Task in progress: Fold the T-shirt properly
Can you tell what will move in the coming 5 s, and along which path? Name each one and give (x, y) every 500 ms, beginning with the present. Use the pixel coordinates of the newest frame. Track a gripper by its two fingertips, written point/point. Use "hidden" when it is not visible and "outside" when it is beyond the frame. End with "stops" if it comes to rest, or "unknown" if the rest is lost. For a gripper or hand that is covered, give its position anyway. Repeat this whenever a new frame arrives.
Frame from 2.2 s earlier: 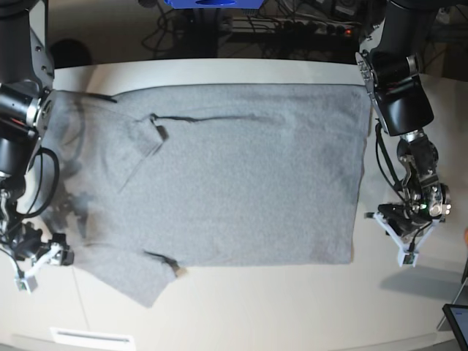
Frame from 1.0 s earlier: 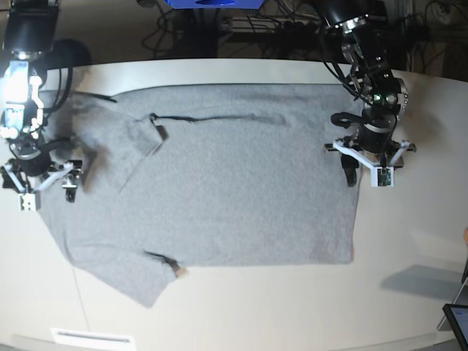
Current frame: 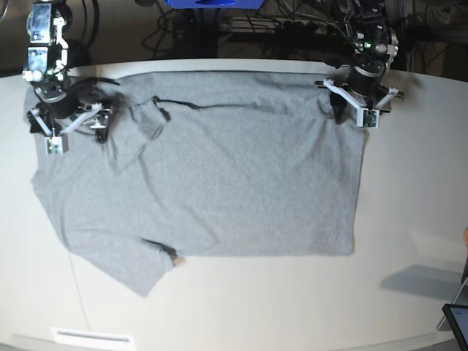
left gripper: (102, 140)/(35, 131) (102, 164)/(31, 154) (90, 191)/(37, 178) (75, 219)/(44, 203) (63, 241)/(52, 222) (68, 238)/(58, 219) (74, 234)/(64, 216) (76, 230)/(69, 216) (75, 227)/(72, 222) stops
right gripper: (339, 122)/(385, 110) (357, 136)/(404, 125) (376, 153)/(422, 145) (395, 170)/(439, 167) (409, 185)/(453, 185) (409, 190)/(452, 191) (408, 196)/(450, 196) (395, 208)/(422, 200) (365, 227)/(363, 206) (341, 237)/(346, 218) (325, 244)/(334, 229)

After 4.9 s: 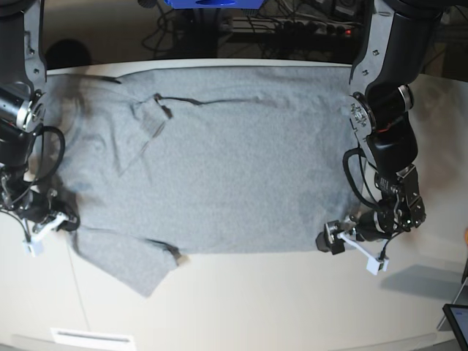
grey T-shirt: (198, 165) (198, 165) (197, 165) (197, 163) (197, 159) (197, 155) (197, 149) (195, 144) (195, 142) stops
left gripper: (75, 227)/(72, 222) (75, 227)/(72, 222) (72, 226)/(69, 221) (71, 230)/(69, 225) (67, 227)/(65, 222) (64, 224)/(61, 219) (61, 218)/(58, 213) (64, 207)/(60, 203) (64, 209)/(60, 204) (68, 219)/(63, 215) (62, 216)/(58, 212)
right gripper: (322, 246)/(333, 227) (337, 239)/(338, 233) (331, 237)/(332, 231) (344, 236)/(345, 230) (350, 227)/(352, 222) (356, 219)/(359, 214) (355, 205)/(359, 202) (355, 184)/(358, 180) (358, 180)/(361, 177) (362, 196)/(366, 192) (360, 193)/(364, 189)

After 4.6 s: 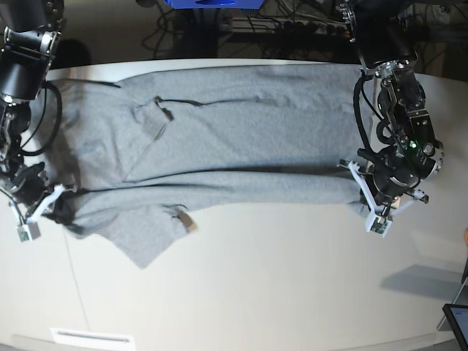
grey T-shirt: (197, 143) (197, 141) (196, 139) (194, 137) stops
left gripper: (69, 221)/(64, 217) (60, 215)/(56, 211) (59, 207)/(55, 203) (62, 198)/(58, 195) (66, 189)/(61, 186) (58, 184)/(44, 181) (42, 181)/(12, 179) (75, 206)/(53, 195) (109, 230)/(93, 210) (130, 237)/(114, 215) (141, 236)/(125, 214)
right gripper: (363, 200)/(367, 196) (359, 191)/(363, 188) (356, 179)/(360, 176) (354, 164)/(358, 161) (351, 149)/(356, 147) (345, 134)/(356, 124) (337, 118)/(358, 97) (370, 134)/(400, 128) (403, 150)/(443, 160) (409, 154)/(451, 167) (408, 154)/(451, 167)

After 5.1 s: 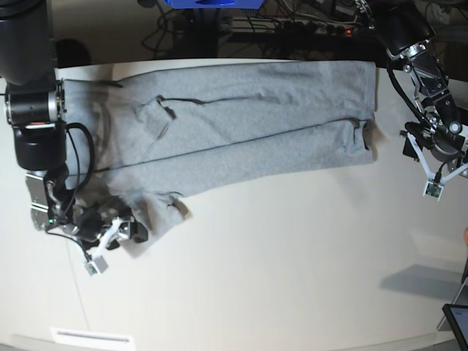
grey T-shirt: (192, 135) (192, 135) (192, 134) (192, 133) (193, 131) (196, 128) stops
left gripper: (143, 236)/(127, 214) (139, 234)/(135, 227) (140, 224)/(137, 219) (120, 219)/(116, 215) (100, 212)/(96, 208) (93, 186)/(88, 183) (99, 160)/(94, 158) (105, 140)/(100, 138) (110, 120)/(105, 119) (110, 114)/(98, 118) (79, 126)/(55, 133)
right gripper: (408, 154)/(450, 167) (407, 154)/(450, 167) (407, 154)/(450, 168) (404, 152)/(448, 167) (400, 152)/(444, 168) (390, 152)/(433, 170) (383, 150)/(426, 170) (381, 149)/(424, 169) (379, 149)/(422, 168) (378, 151)/(422, 170) (373, 185)/(425, 201)

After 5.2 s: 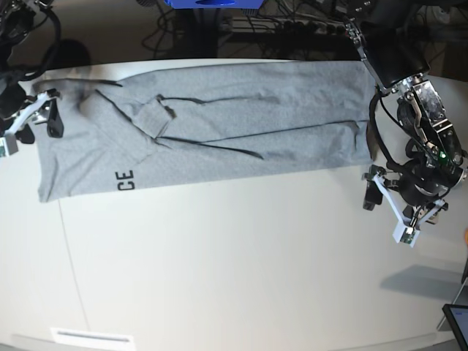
left gripper: (56, 135)/(27, 141) (61, 135)/(32, 142) (66, 136)/(37, 143) (69, 136)/(40, 143) (69, 136)/(40, 143) (70, 135)/(41, 143) (70, 135)/(41, 143) (70, 135)/(40, 143) (70, 135)/(42, 143) (71, 135)/(43, 142) (75, 135)/(47, 142)
right gripper: (369, 207)/(428, 221) (366, 187)/(408, 194) (363, 167)/(387, 167) (369, 157)/(383, 160) (373, 158)/(383, 160) (366, 164)/(388, 167) (359, 162)/(376, 164) (353, 159)/(363, 162) (344, 154)/(351, 156) (355, 131)/(360, 135) (358, 113)/(362, 118)

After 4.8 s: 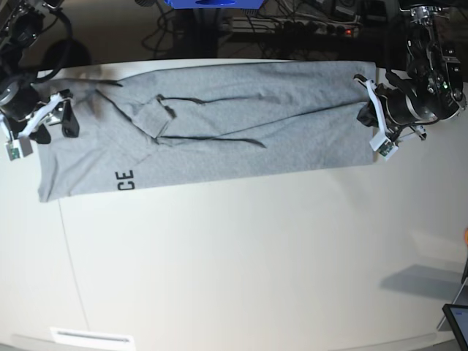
grey T-shirt: (197, 126) (197, 126) (200, 124) (200, 124) (201, 125) (201, 132) (202, 138) (204, 162) (205, 167) stops
left gripper: (72, 135)/(43, 141) (80, 137)/(52, 143) (80, 137)/(51, 143) (85, 145)/(57, 155) (90, 152)/(65, 164) (97, 151)/(81, 159) (104, 151)/(97, 153) (107, 172)/(102, 173) (95, 195)/(90, 196) (82, 211)/(77, 212) (70, 202)/(65, 203)
right gripper: (361, 118)/(366, 122) (353, 106)/(357, 111) (355, 97)/(358, 102) (348, 121)/(353, 125) (340, 139)/(346, 141) (327, 135)/(333, 136) (315, 130)/(321, 130) (314, 156)/(320, 155) (321, 175)/(327, 174) (329, 187)/(335, 187) (333, 185)/(339, 184)

